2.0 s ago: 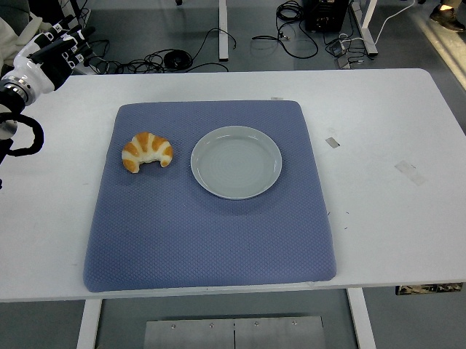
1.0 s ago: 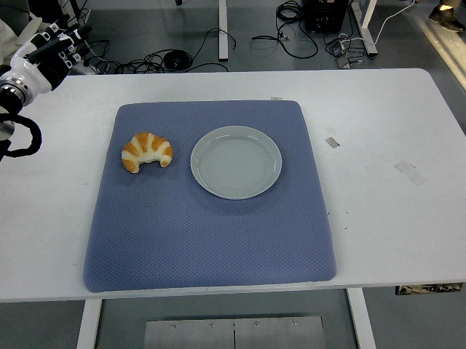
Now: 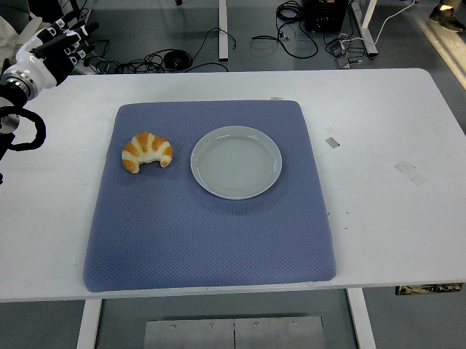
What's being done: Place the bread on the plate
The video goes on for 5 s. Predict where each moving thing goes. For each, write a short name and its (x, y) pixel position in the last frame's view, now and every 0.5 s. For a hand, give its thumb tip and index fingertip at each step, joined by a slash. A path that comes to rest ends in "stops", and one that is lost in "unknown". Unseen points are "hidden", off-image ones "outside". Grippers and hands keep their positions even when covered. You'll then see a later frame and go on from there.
black and white robot hand: (98, 25)/(79, 12) (112, 33)/(90, 15) (129, 48)/(108, 24) (143, 64)/(128, 31) (131, 90)/(125, 50) (132, 122)/(134, 77) (129, 118)/(138, 72) (104, 110)/(113, 64) (104, 124)/(122, 75) (123, 115)/(138, 64) (136, 132)/(145, 81)

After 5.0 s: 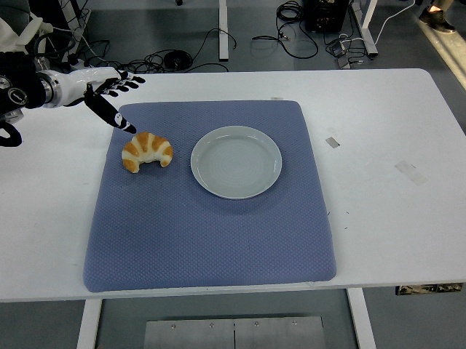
croissant bread: (147, 152) (147, 152) (147, 152) (147, 152) (147, 152) (147, 152) (147, 152) (149, 155) (148, 132) (189, 128) (215, 141)
black and white robot hand: (135, 132)/(145, 81) (142, 139)/(152, 89) (128, 153)/(144, 102) (132, 164)/(147, 115) (138, 164)/(151, 116) (149, 168)/(163, 121) (154, 162)/(166, 130) (157, 156)/(167, 140) (157, 133)/(165, 116) (198, 129)/(208, 112) (223, 144)/(235, 128)

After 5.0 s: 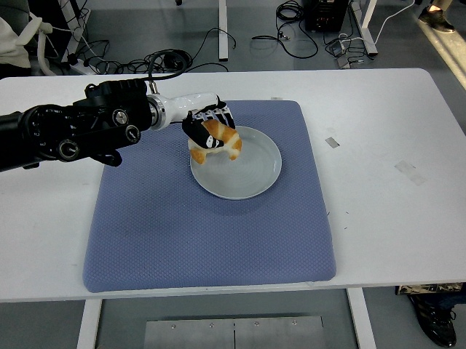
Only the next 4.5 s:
croissant bread: (215, 140) (222, 148) (223, 153) (226, 155) stops
black and white robot hand: (223, 144)/(234, 128) (231, 151)/(242, 136) (232, 156)/(243, 140) (232, 160)/(247, 137) (232, 157)/(248, 126) (233, 141)/(247, 92) (220, 122)/(226, 72) (199, 85)/(191, 37) (173, 72)/(156, 31) (154, 79)/(132, 40)

